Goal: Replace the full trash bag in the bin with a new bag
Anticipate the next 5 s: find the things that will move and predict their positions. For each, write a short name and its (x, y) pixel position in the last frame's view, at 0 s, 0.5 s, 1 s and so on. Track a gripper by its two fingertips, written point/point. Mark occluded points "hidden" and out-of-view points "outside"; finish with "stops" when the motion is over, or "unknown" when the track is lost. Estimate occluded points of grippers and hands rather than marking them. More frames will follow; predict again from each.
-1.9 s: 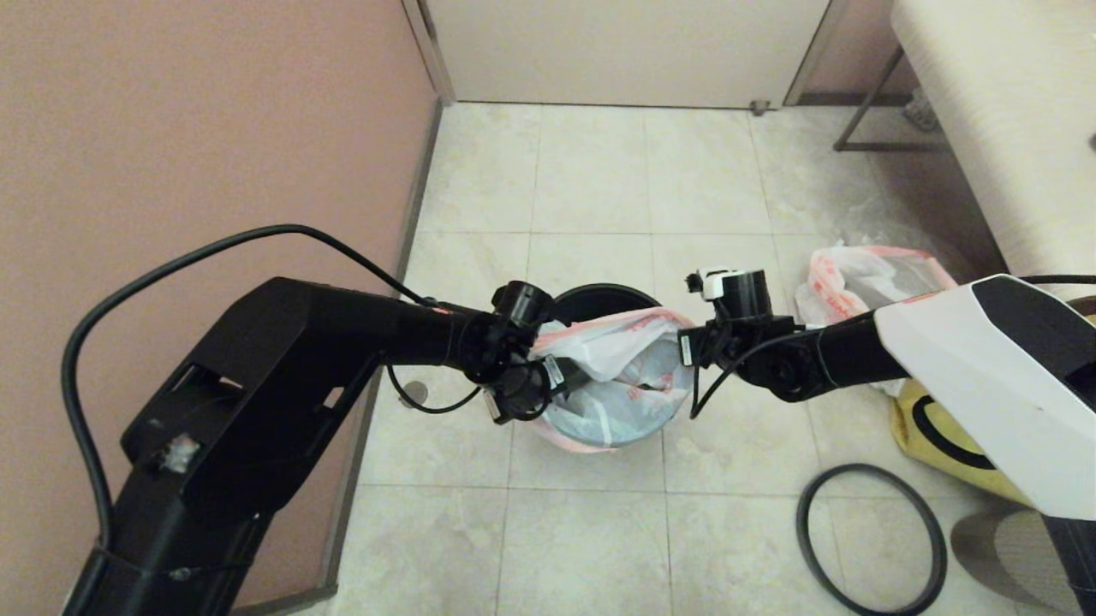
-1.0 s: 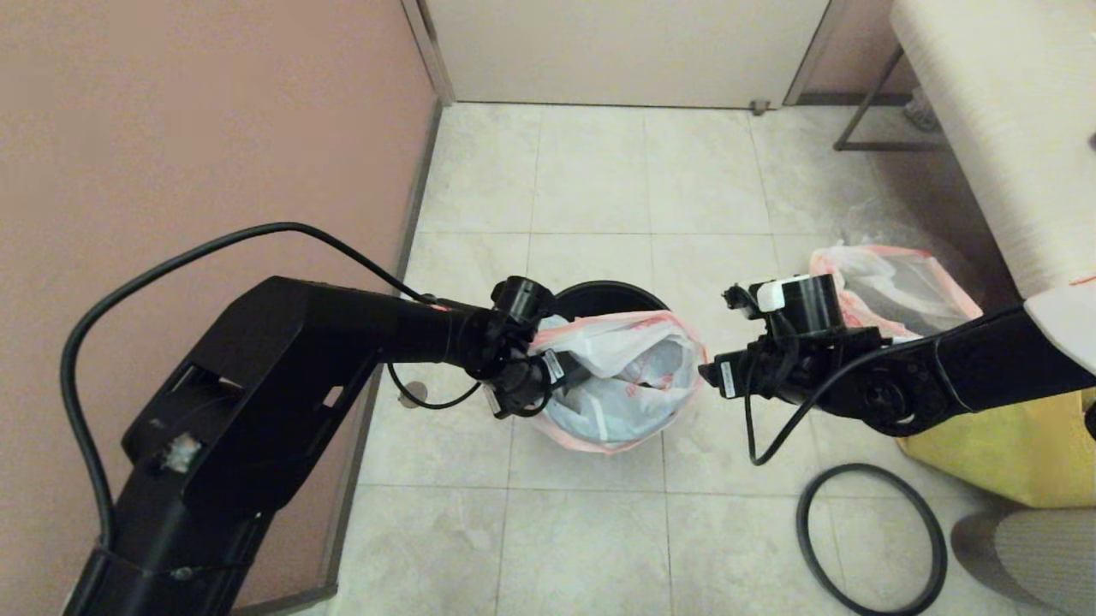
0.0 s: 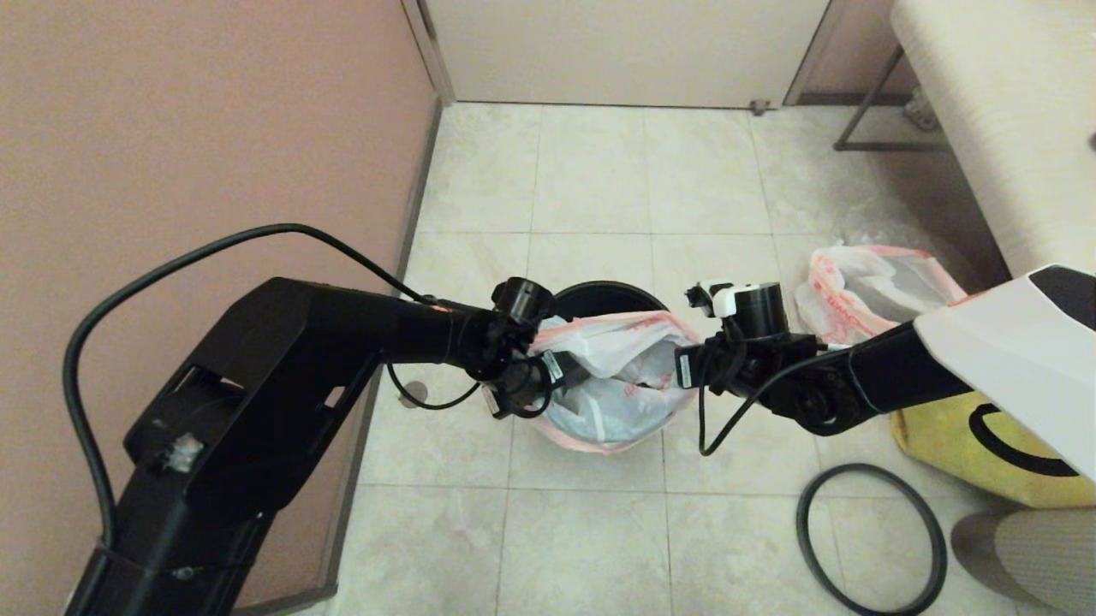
white bag with red drawstring: (610, 382) (606, 378) (605, 376) (613, 383) (621, 389) (634, 396) (641, 400) (650, 408) (660, 416) (666, 420) (670, 421)
black round trash bin: (601, 364) (601, 364) (601, 364) (609, 372) (617, 380) (633, 394) (640, 401) (648, 411) (658, 419) (665, 422) (669, 423)
robot's left gripper: (540, 397)/(547, 393) (541, 397)/(548, 393) (540, 398)/(548, 394) (543, 404)/(550, 400) (554, 416)/(561, 413) (563, 427)/(571, 424) (569, 432)/(576, 430) (573, 437)/(581, 435) (588, 438)/(596, 436) (594, 440)/(601, 440) (587, 426)/(594, 425)
robot's right gripper: (693, 349)/(694, 349) (690, 337)/(692, 337) (688, 324)/(689, 324) (679, 321)/(680, 321) (677, 312)/(678, 312) (675, 300)/(676, 300) (663, 303)/(665, 303) (657, 303)/(658, 302) (667, 316)/(668, 316) (672, 321)/(673, 321) (689, 341)/(690, 340)

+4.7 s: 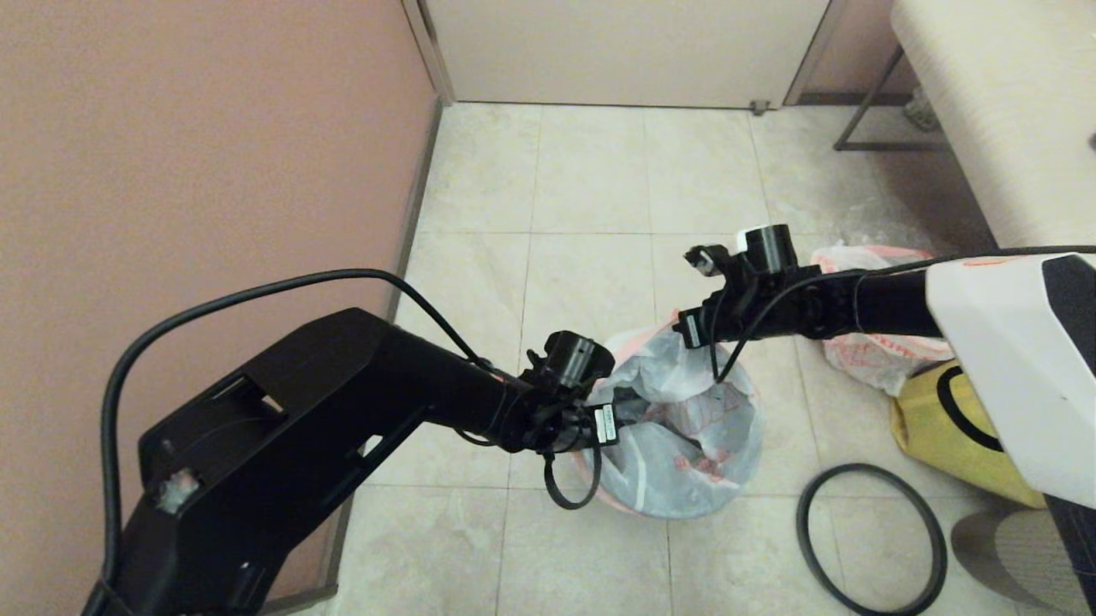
white bag with red drawstring: (668, 421) (671, 421) (675, 421) (687, 421) (697, 421) (703, 435) (702, 436) (688, 418) (668, 391) (654, 368) (646, 371)
black round trash bin: (666, 423) (670, 423) (673, 423) (685, 423) (694, 423) (701, 435) (700, 436) (687, 419) (667, 394) (652, 372) (646, 375)
robot's left gripper: (591, 432)/(599, 431) (585, 422)/(593, 421) (591, 423)/(599, 423) (604, 427)/(613, 426) (614, 434)/(622, 434) (612, 436)/(620, 436) (609, 438)/(618, 438) (611, 414)/(619, 413) (601, 406)/(609, 406) (574, 377)/(582, 374) (543, 382)/(584, 374)
robot's right gripper: (678, 326)/(679, 325) (693, 340)/(694, 340) (682, 327)/(683, 327) (658, 334)/(659, 334) (651, 335)/(652, 335) (645, 346)/(646, 345) (642, 326)/(643, 326) (664, 324)/(665, 324) (683, 272)/(684, 272) (762, 282)/(763, 282) (799, 293)/(800, 293)

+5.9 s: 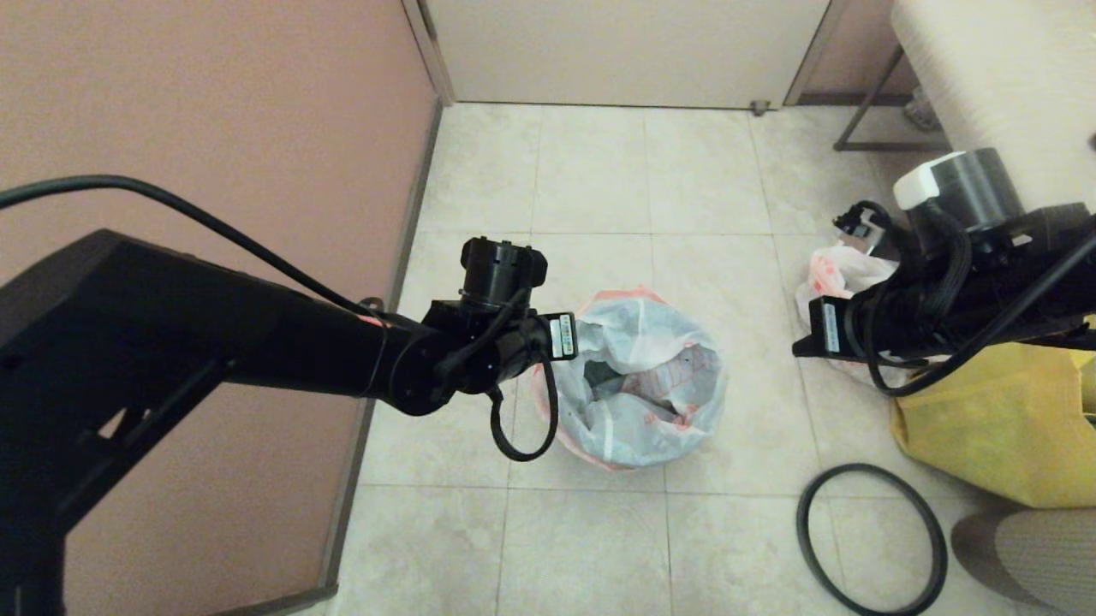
robot's left gripper: (548, 329)/(560, 329) (550, 336)/(551, 336) (547, 346)/(548, 346) (554, 345)/(555, 345) (549, 347)/(551, 346) (544, 352)/(545, 352) (537, 360)/(538, 360) (539, 351)/(540, 351) (515, 394)/(516, 394) (501, 397)/(502, 397) (504, 347)/(505, 347)
robot's right gripper: (799, 346)/(800, 346) (789, 349)/(791, 350) (792, 353)/(793, 353) (792, 355)/(793, 356) (792, 358)/(794, 358) (794, 355)/(795, 356) (792, 351)/(794, 351) (778, 331)/(779, 331) (796, 418)/(798, 418) (919, 499)/(921, 499) (875, 463)/(876, 463)

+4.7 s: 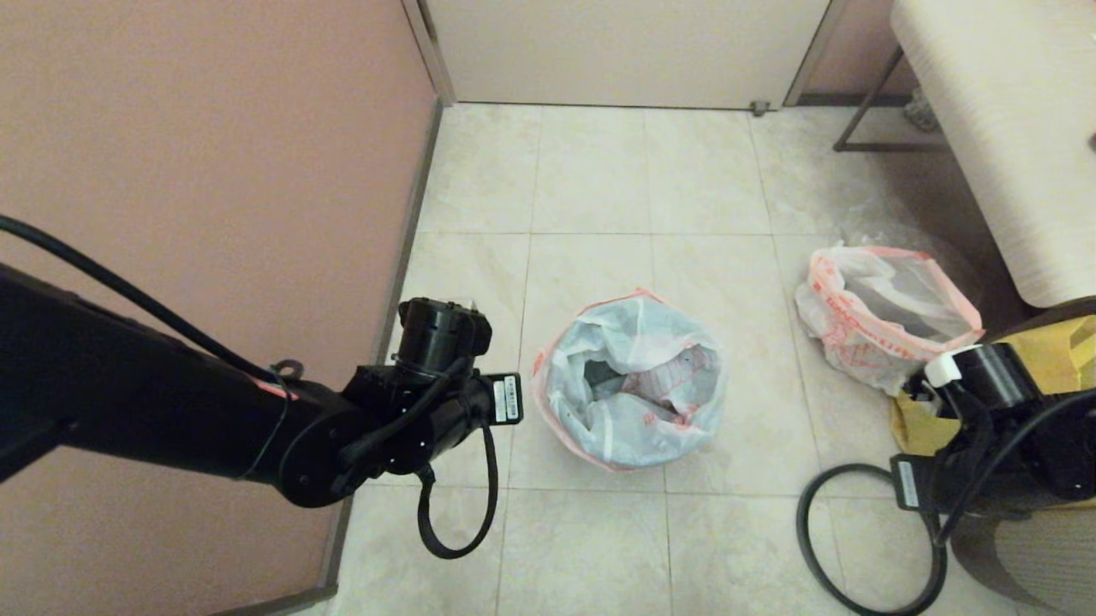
gray bin rim ring: (870, 539) (870, 539) (870, 539) (870, 539) (870, 539) (873, 533) (877, 523) (883, 473) (893, 341) (802, 203) (716, 261)
robot's left gripper: (497, 385)/(499, 385) (505, 347)/(506, 347) (497, 332)/(499, 332) (493, 329)/(495, 329) (496, 334)/(497, 335) (498, 337)/(500, 337) (495, 335)/(497, 335) (500, 336)/(501, 337) (499, 343)/(501, 343) (515, 328)/(517, 328) (540, 333)/(541, 333)
robot's right gripper: (913, 491)/(915, 491) (857, 471)/(858, 471) (820, 489)/(821, 489) (825, 501)/(826, 501) (803, 491)/(834, 493) (795, 510)/(834, 504) (815, 526)/(816, 526) (817, 496)/(818, 496) (836, 316)/(838, 316) outside (754, 103)/(751, 110)

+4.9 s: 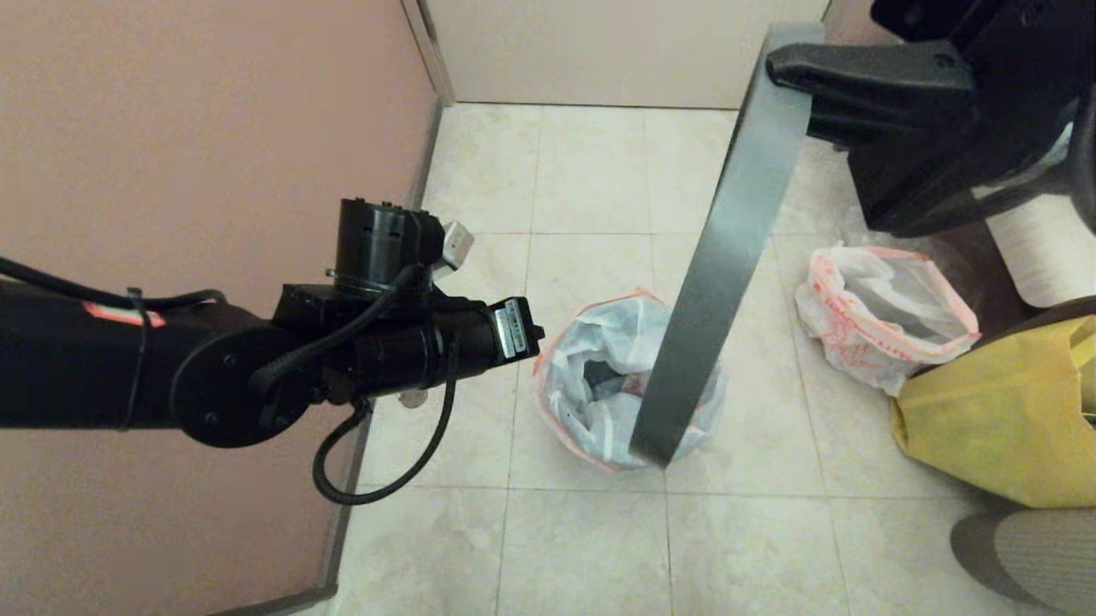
gray bin rim ring: (728, 243) (683, 309) (618, 353) (602, 347) (640, 362) (689, 344) (681, 332) (658, 323) (652, 312) (654, 300) (671, 322)
robot's left gripper: (541, 333)/(542, 332) (517, 311)/(519, 311) (501, 291)/(502, 291) (502, 294)/(503, 294) (502, 295)/(503, 294) (503, 290)/(504, 289) (505, 286)/(506, 285) (501, 280)/(502, 280) (491, 273)/(492, 273) (499, 281)/(500, 281) (502, 284)/(503, 283)
robot's right gripper: (753, 65)/(749, 73) (706, 220)/(703, 222) (623, 301)/(621, 302) (606, 293)/(604, 295) (640, 293)/(625, 315) (721, 256)/(696, 293) (698, 237)/(668, 290) (654, 209)/(615, 280) (623, 232)/(593, 301) (655, 189)/(619, 252) (675, 206)/(641, 261)

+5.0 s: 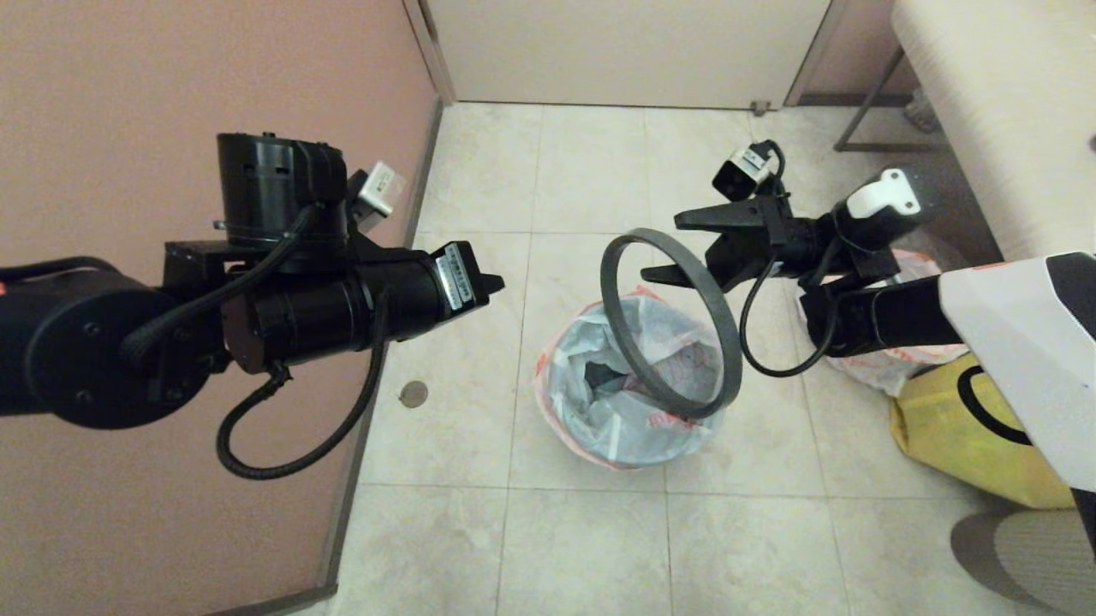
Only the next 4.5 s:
gray bin rim ring: (671, 322) (687, 290) (676, 323) (662, 358) (657, 366) (667, 371) (696, 382) (702, 394) stops
robot's left gripper: (502, 284)/(503, 283) (509, 291)/(510, 291) (510, 292)/(511, 292) (509, 290)/(510, 289) (504, 283)/(505, 282) (505, 276)/(506, 276) (517, 279)/(518, 279) (524, 288)/(525, 287) (527, 295)/(528, 294) (530, 300)/(531, 299)
robot's right gripper: (675, 206)/(641, 261) (702, 165)/(664, 221) (680, 206)/(662, 243) (637, 280)/(656, 297) (634, 302)/(683, 308) (684, 306)/(740, 307) (685, 339)/(748, 329) (645, 362)/(706, 349) (659, 352)/(722, 341) (657, 407)/(714, 390)

